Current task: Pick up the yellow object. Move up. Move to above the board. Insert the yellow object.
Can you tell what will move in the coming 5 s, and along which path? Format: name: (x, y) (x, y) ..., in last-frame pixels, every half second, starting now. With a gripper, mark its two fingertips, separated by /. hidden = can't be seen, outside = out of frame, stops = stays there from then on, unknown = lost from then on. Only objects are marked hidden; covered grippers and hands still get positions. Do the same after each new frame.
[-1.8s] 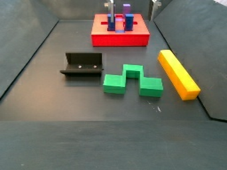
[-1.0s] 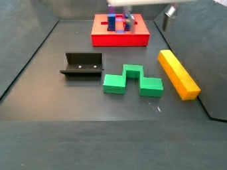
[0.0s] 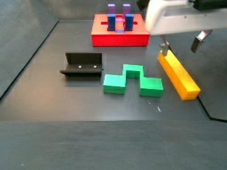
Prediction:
yellow rectangular bar: (178, 74) (178, 74) (178, 74) (178, 74) (178, 74) (178, 74) (177, 74) (177, 75) (180, 69) (184, 59) (189, 49)
gripper: (165, 54)/(192, 51) (168, 57)/(195, 54) (161, 62)/(187, 59) (160, 67)/(185, 63) (159, 71)/(183, 68) (159, 72)/(183, 69) (166, 73)/(176, 72) (166, 73)/(177, 72) (167, 72)/(178, 70) (166, 69)/(177, 68) (176, 43)/(188, 42)

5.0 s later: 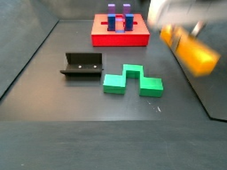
yellow rectangular bar: (189, 49) hidden hidden hidden hidden hidden hidden hidden (120, 2) (122, 4) (122, 5)
gripper: (176, 43)/(188, 42) outside outside outside outside outside outside outside (114, 1)/(123, 0) (116, 2)/(125, 1) (117, 4)/(125, 3)

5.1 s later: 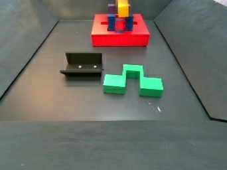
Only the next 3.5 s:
yellow rectangular bar: (122, 5) (120, 6) (121, 7) (119, 9) (120, 11) (120, 14) (119, 18) (119, 21)
gripper: (117, 4)/(125, 4) (115, 5)/(124, 4) (115, 6)/(124, 5) (114, 8)/(122, 7) (115, 11)/(123, 10) (114, 13)/(123, 12) (113, 19)/(121, 18) (114, 21)/(122, 20)

